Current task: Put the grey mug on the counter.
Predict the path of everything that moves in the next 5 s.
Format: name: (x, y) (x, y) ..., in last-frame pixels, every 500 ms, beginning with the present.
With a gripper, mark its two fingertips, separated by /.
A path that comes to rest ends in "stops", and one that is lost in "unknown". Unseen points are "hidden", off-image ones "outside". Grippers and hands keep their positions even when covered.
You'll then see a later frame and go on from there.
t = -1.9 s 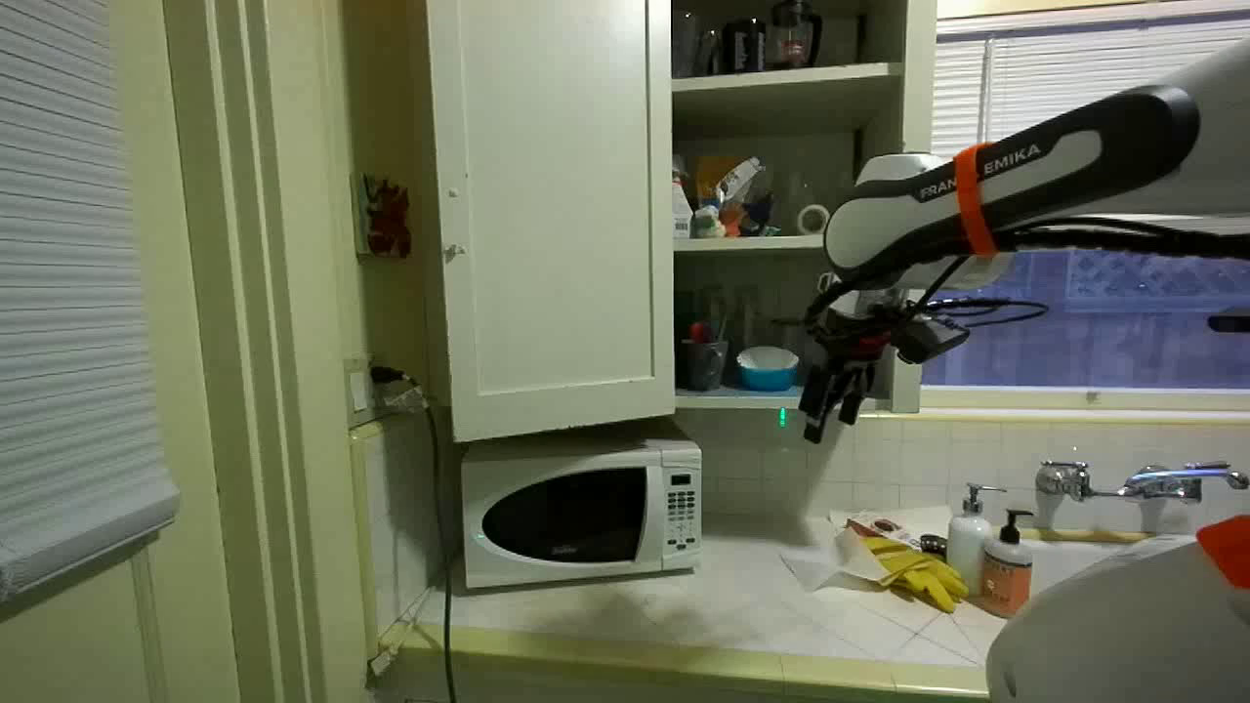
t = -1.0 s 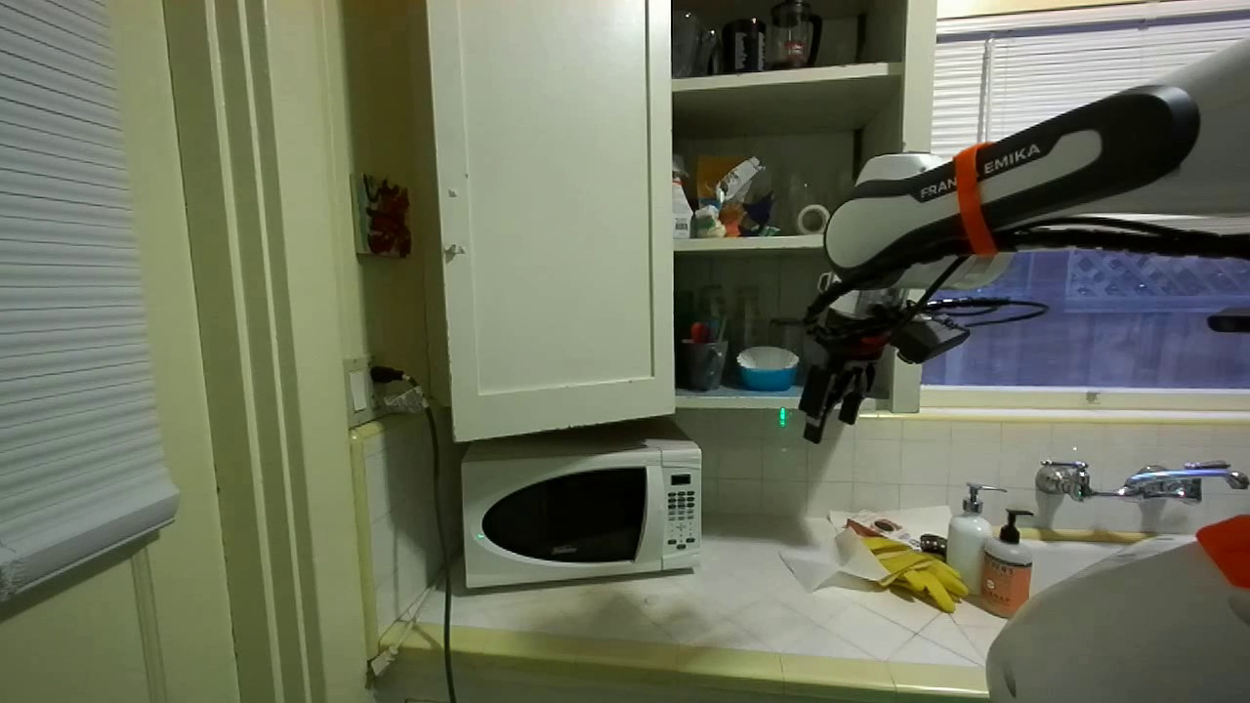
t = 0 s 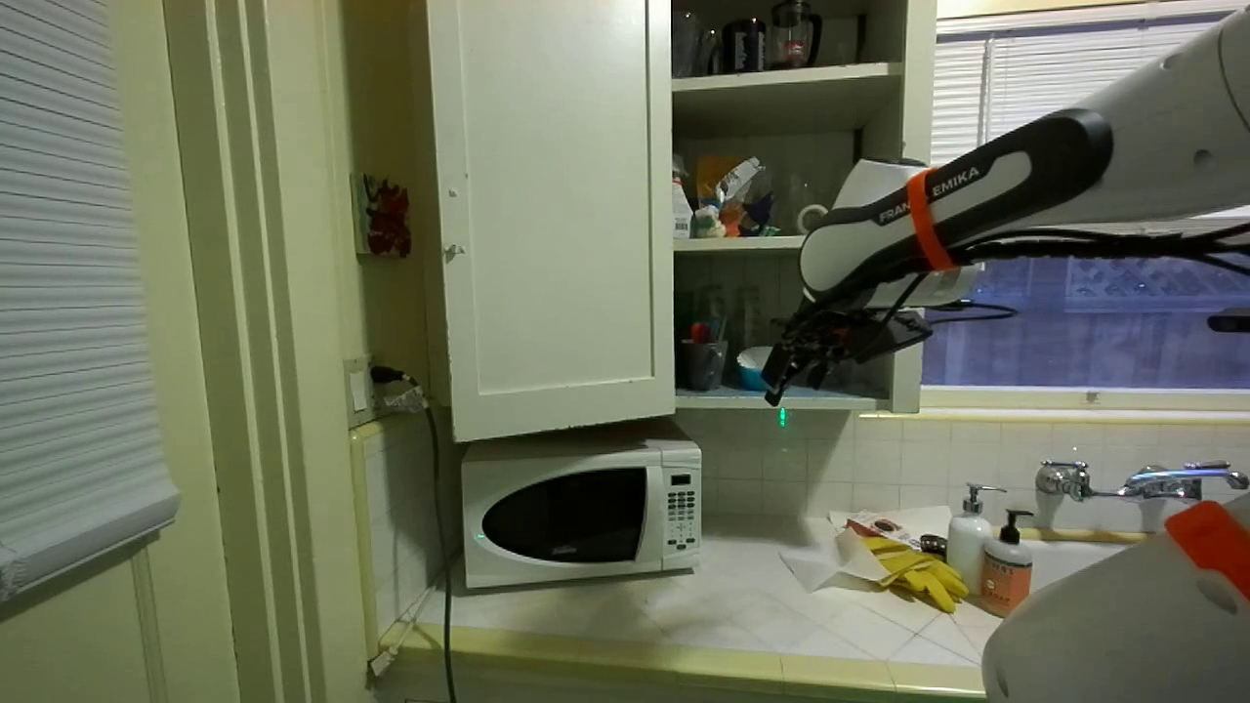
gripper: (811, 388)/(773, 404) (810, 389)/(771, 404) (807, 379)/(767, 393) (807, 379)/(767, 393) (803, 369)/(761, 382) (782, 358)/(740, 366) (778, 358)/(736, 365) (780, 365)/(738, 372) (772, 358)/(731, 363) (756, 354)/(715, 355) (744, 354)/(704, 355)

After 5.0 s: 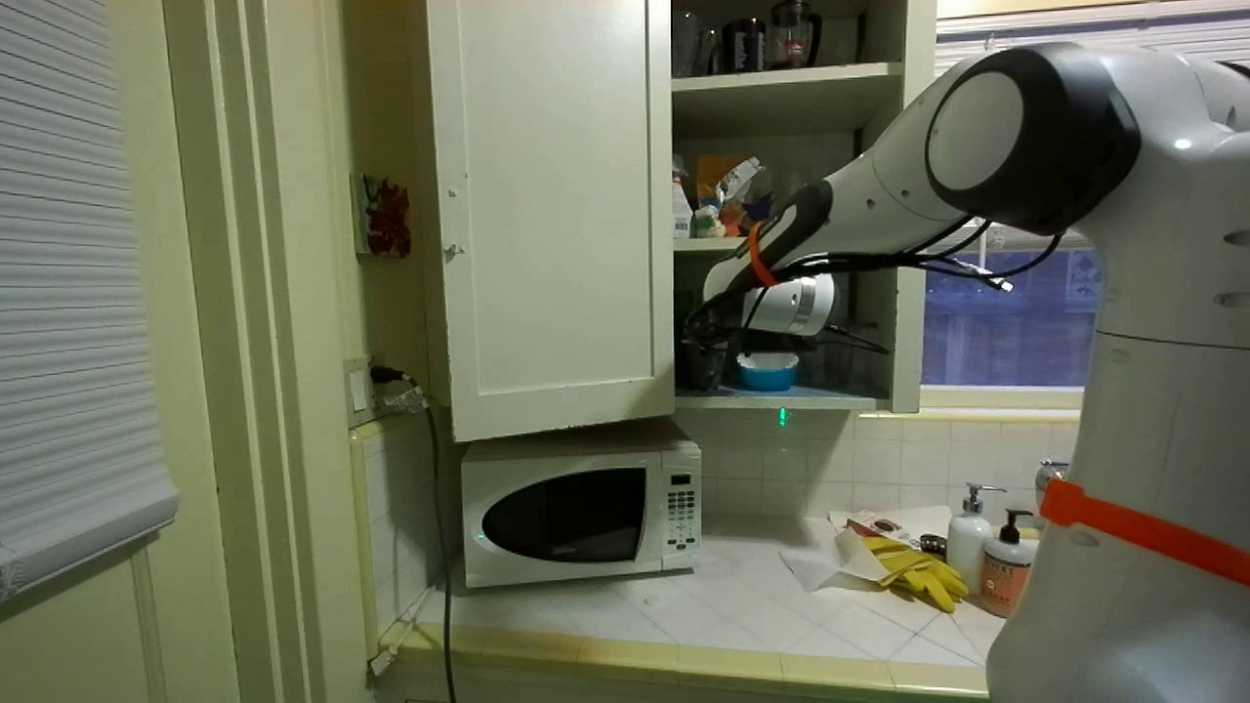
grey mug with utensils: (705, 365) (705, 365) (705, 365) (705, 365) (705, 365) (707, 364) (707, 362) (709, 354) (714, 347) (721, 347) (728, 350)
gripper: (744, 354)/(704, 355) (737, 353)/(700, 355) (729, 352)/(698, 353) (720, 353)/(703, 354) (715, 354)/(707, 354) (720, 352)/(712, 353) (721, 346)/(713, 348) (722, 336)/(714, 337) (728, 325)/(720, 326) (738, 326)/(730, 327) (748, 327)/(739, 328)

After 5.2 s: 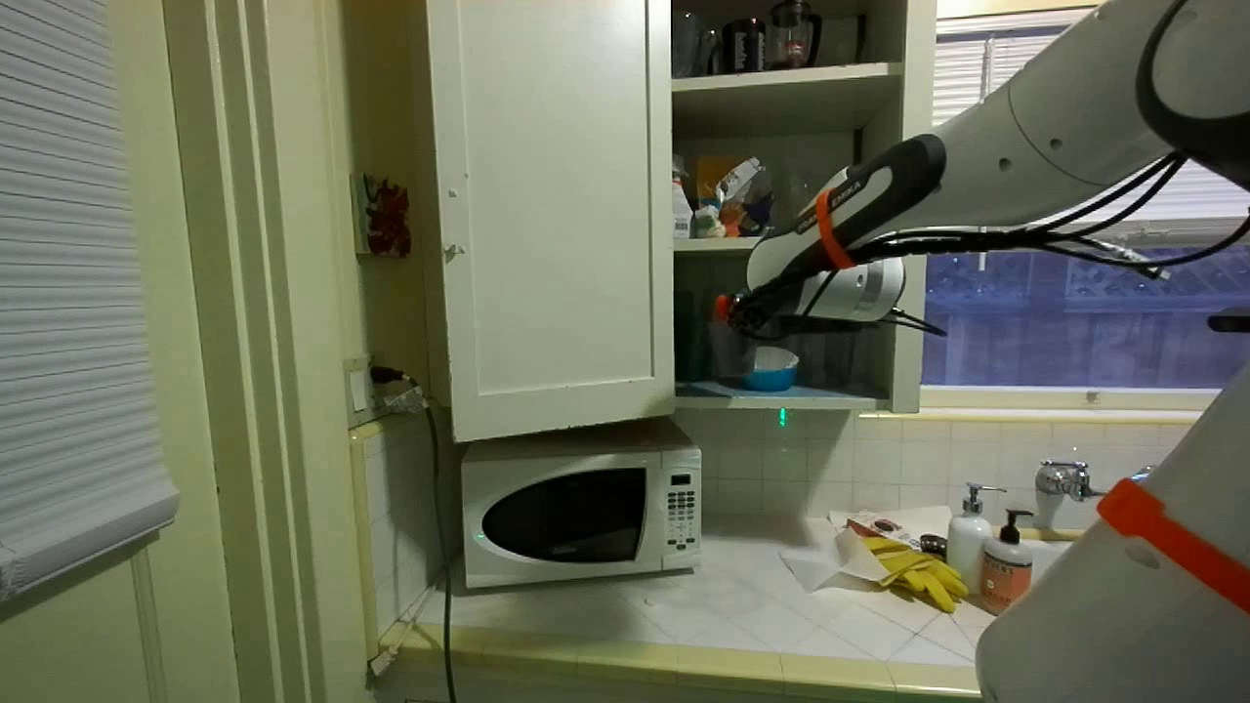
grey mug with utensils: (730, 351) (729, 369) (734, 394) (742, 426) (746, 451) (753, 472) (775, 498) (801, 514) (805, 520) hidden hidden
gripper: (750, 331)/(741, 331) (745, 350)/(736, 350) (750, 376)/(740, 376) (759, 404)/(749, 403) (762, 426)/(751, 425) (768, 447)/(757, 446) (786, 471)/(775, 470) (808, 487)/(796, 487) (809, 491)/(798, 491) (813, 500)/(802, 500) (803, 491)/(793, 492)

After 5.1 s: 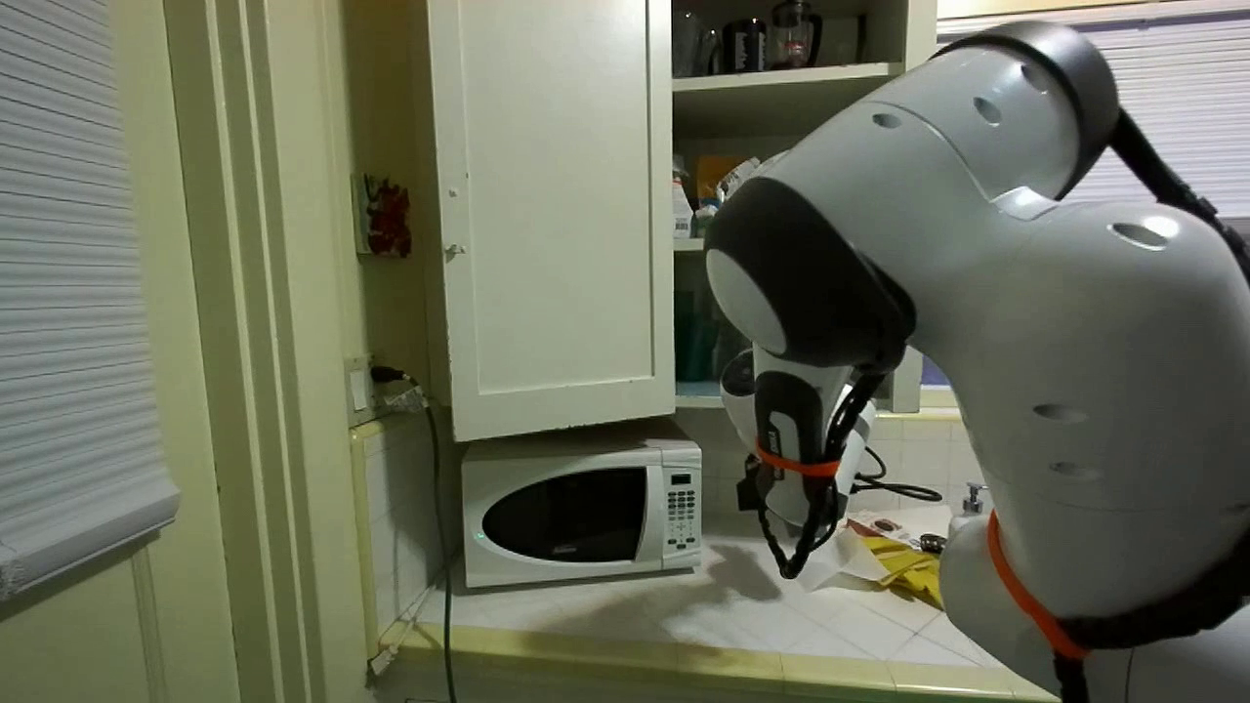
gripper: (801, 490)/(791, 492) (800, 489)/(789, 490) (810, 499)/(800, 498) (815, 502)/(805, 501) (807, 502)/(797, 501) (805, 505)/(796, 504) (792, 514)/(782, 513) (777, 529)/(767, 528) (773, 535)/(763, 534) (767, 534)/(758, 533) (757, 537)/(748, 536)

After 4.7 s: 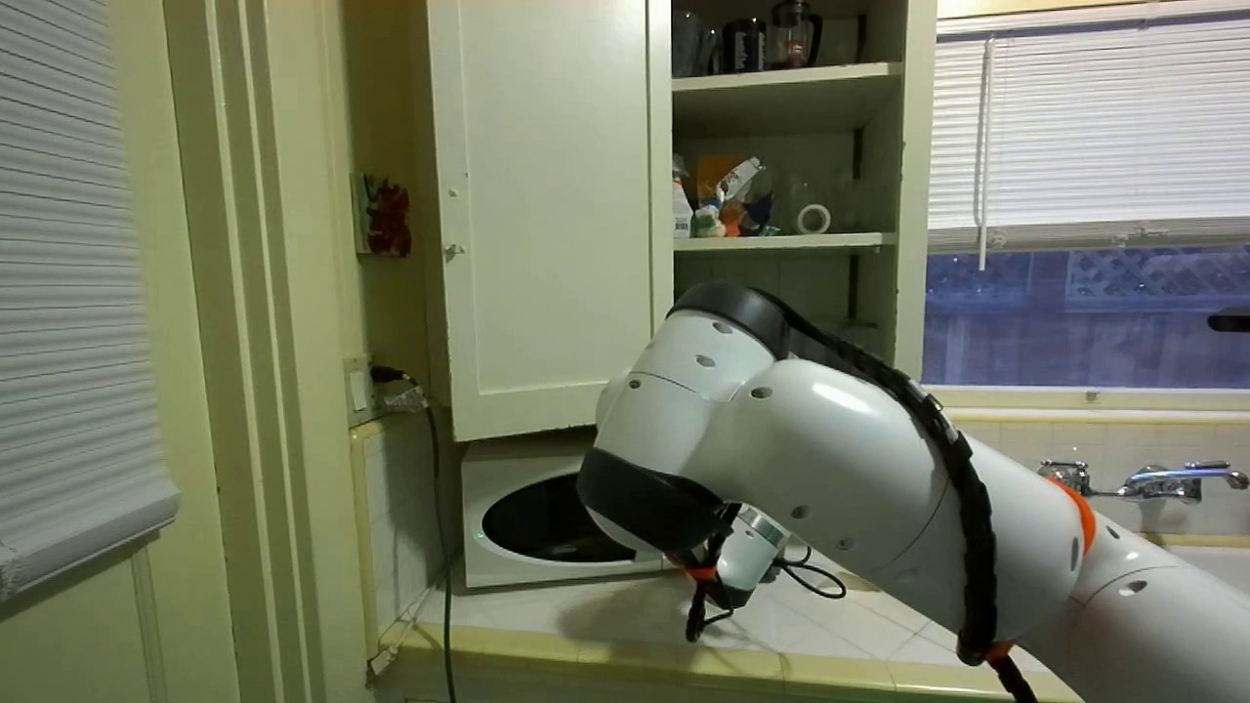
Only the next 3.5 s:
gripper: (763, 535)/(754, 534) (754, 539)/(745, 538) (751, 551)/(742, 550) (753, 556)/(739, 555) (768, 560)/(729, 557) (768, 546)/(721, 544) (772, 512)/(722, 515) (821, 505)/(772, 506)

